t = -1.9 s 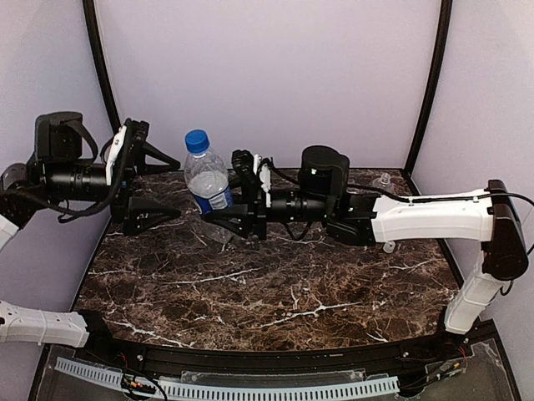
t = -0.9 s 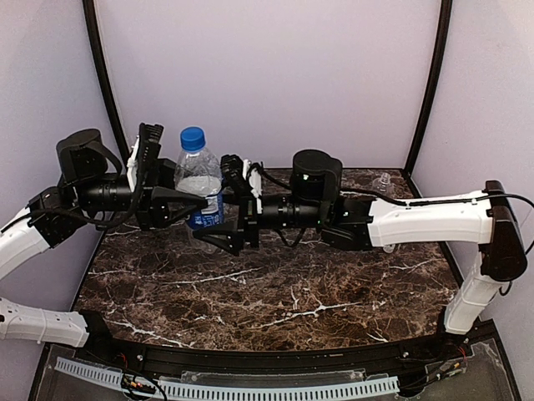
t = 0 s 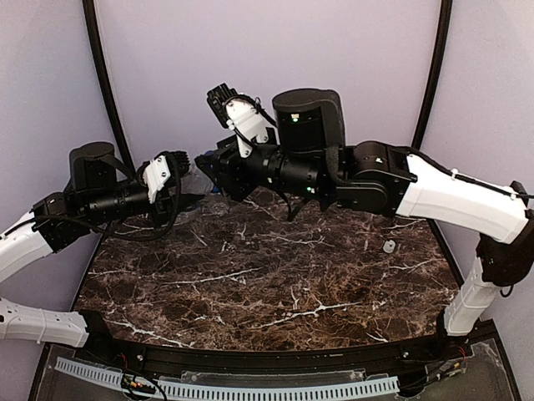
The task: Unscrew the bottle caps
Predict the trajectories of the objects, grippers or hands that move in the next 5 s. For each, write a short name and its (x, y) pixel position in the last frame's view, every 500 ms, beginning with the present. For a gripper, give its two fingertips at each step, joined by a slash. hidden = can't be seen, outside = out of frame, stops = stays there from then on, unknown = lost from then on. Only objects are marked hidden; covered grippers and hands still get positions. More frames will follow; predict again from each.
clear Pepsi bottle: (191, 189) (197, 196) (194, 194) (189, 185) (190, 182) (190, 181) (189, 203) (183, 252) (187, 247) (196, 213) (198, 193)
blue bottle cap: (209, 160) (223, 164) (225, 164) (226, 166) (231, 175) (231, 175) (227, 197) (221, 254) (226, 244) (236, 204) (236, 185)
robot's left gripper: (197, 177)/(203, 195) (193, 170)/(207, 207) (194, 182)/(205, 213) (183, 176)/(190, 194) (182, 172)/(187, 189) (183, 172)/(188, 189) (188, 200)/(190, 219) (187, 259)/(182, 277) (193, 253)/(189, 270) (194, 201)/(197, 217) (189, 186)/(193, 201)
robot's right gripper: (198, 161)/(219, 146) (210, 160)/(219, 154) (214, 161)/(223, 156) (227, 160)/(252, 160) (226, 168)/(249, 173) (228, 174)/(235, 176) (225, 205)/(230, 197) (224, 270)/(217, 258) (226, 264)/(200, 236) (245, 205)/(264, 158) (237, 171)/(256, 181)

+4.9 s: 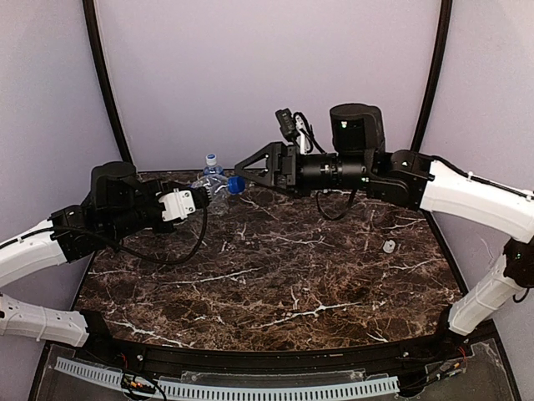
clear Pepsi bottle: (198, 193) (198, 193) (198, 193) (194, 195) (190, 223) (186, 251) (195, 230) (199, 202) (198, 199) (196, 198) (195, 204)
blue bottle cap: (236, 185) (237, 186) (236, 187) (231, 190) (227, 222) (223, 255) (232, 227) (237, 197) (237, 195) (236, 195) (235, 202)
robot's left gripper: (189, 186)/(194, 201) (191, 187)/(194, 201) (191, 187)/(194, 201) (190, 192)/(193, 205) (195, 235)/(193, 249) (191, 252)/(188, 264) (199, 230)/(198, 243) (197, 197)/(200, 210) (193, 190)/(197, 203) stops
robot's right gripper: (237, 169)/(257, 179) (235, 177)/(248, 186) (236, 184)/(242, 189) (229, 190)/(236, 189) (229, 250)/(226, 234) (232, 260)/(223, 254) (241, 247)/(232, 193) (256, 162)/(279, 155) (230, 184)/(247, 191) (233, 194)/(244, 198) (234, 197)/(242, 198)

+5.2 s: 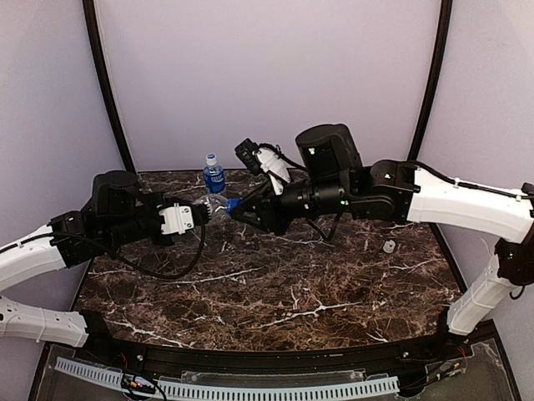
clear Pepsi bottle: (194, 209) (191, 235) (189, 245) (194, 240) (195, 231) (194, 230) (194, 230) (192, 226) (191, 223) (190, 225) (227, 217)
blue bottle cap: (234, 207) hidden (226, 246) (283, 186) hidden hidden hidden (359, 251) (359, 251) hidden (359, 251)
robot's left gripper: (194, 204)/(197, 216) (198, 228)/(199, 240) (197, 242)/(197, 254) (195, 235)/(196, 246) (194, 228)/(195, 239) (193, 227)/(195, 238) (193, 227)/(194, 238) (197, 223)/(199, 235) (201, 226)/(201, 239) (201, 227)/(201, 239) (196, 203)/(201, 251)
robot's right gripper: (232, 214)/(238, 207) (234, 250)/(231, 237) (234, 250)/(226, 244) (282, 191)/(285, 176) (358, 241)/(365, 239) (359, 258)/(367, 256) (347, 254)/(373, 250) (277, 220)/(292, 185) (206, 227)/(211, 183) (200, 205)/(202, 188) (208, 200)/(211, 186)

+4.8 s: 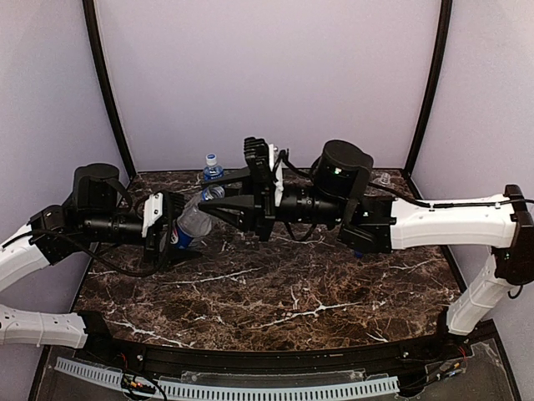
clear Pepsi bottle: (189, 226) (270, 206) (346, 191) (348, 188) stops
blue-labelled Pocari Sweat bottle with white cap: (215, 185) (215, 185) (215, 185) (215, 185) (215, 185) (215, 185) (215, 185) (215, 185) (215, 185) (209, 187) (205, 211)
robot's left gripper: (199, 214)/(202, 254) (189, 198)/(198, 245) (185, 197)/(195, 244) (184, 197)/(194, 244) (185, 197)/(194, 244) (175, 196)/(190, 237) (158, 194)/(182, 209) (202, 142)/(224, 150) (210, 160)/(219, 163) (208, 160)/(215, 164) (198, 189)/(196, 205)
robot's right gripper: (200, 204)/(203, 188) (266, 172)/(273, 164) (343, 160)/(352, 158) (350, 160)/(358, 159) (341, 164)/(361, 161) (332, 140)/(360, 134) (278, 118)/(304, 107) (297, 147)/(322, 134) (302, 151)/(327, 138) (297, 159)/(319, 142) (237, 245)/(241, 199)

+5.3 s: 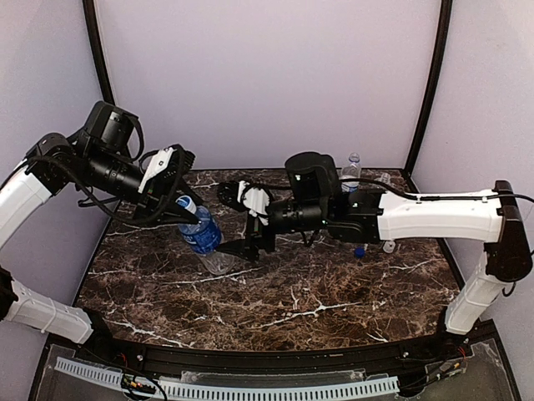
blue-labelled Pocari Sweat bottle with white cap: (204, 236) (209, 231) (208, 223) (211, 203) (205, 200) (206, 203) (206, 208) (206, 205) (205, 199) (202, 192) (198, 188)
robot's left gripper: (201, 205)/(198, 220) (203, 197)/(199, 212) (205, 184)/(203, 202) (199, 195)/(198, 235) (207, 195)/(206, 221) (205, 197)/(208, 221) (202, 200)/(208, 222) (203, 200)/(209, 223) (204, 198)/(213, 230) (192, 189)/(202, 211) (182, 179)/(191, 200)
robot's right gripper: (216, 249)/(222, 204) (219, 269)/(222, 231) (219, 249)/(222, 229) (214, 238)/(216, 217) (204, 233)/(206, 212) (227, 228)/(237, 189) (214, 183)/(231, 151) (213, 186)/(220, 174) (216, 173)/(223, 164) (230, 161)/(252, 155) (228, 174)/(245, 176)

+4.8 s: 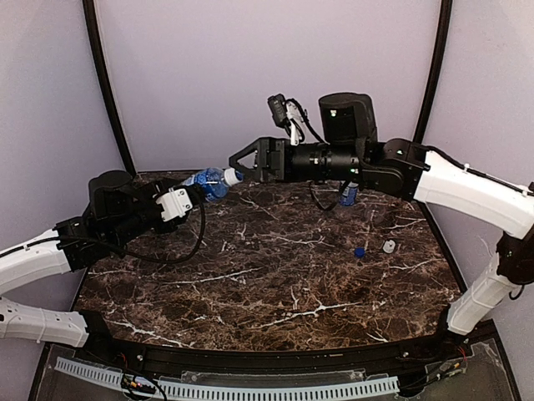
blue-labelled Pocari Sweat bottle with white cap: (200, 188) (197, 191) (197, 210) (198, 249) (203, 245) (204, 211) (200, 197) (198, 191) (197, 193) (198, 231) (194, 270)
robot's left gripper: (184, 180)/(193, 201) (183, 181)/(191, 201) (192, 207)/(197, 229) (203, 260)/(197, 282) (203, 259)/(198, 281) (193, 204)/(200, 225) (183, 185)/(192, 204) (183, 185)/(192, 204) (184, 187)/(193, 207) (199, 234)/(200, 256) (199, 269)/(194, 290)
robot's right gripper: (232, 161)/(256, 162) (229, 177)/(236, 178) (229, 203)/(234, 195) (236, 260)/(230, 244) (247, 261)/(225, 232) (248, 184)/(266, 136) (227, 165)/(250, 169) (227, 172)/(240, 177) (228, 182)/(235, 184) (230, 237)/(231, 224) (234, 273)/(224, 264)

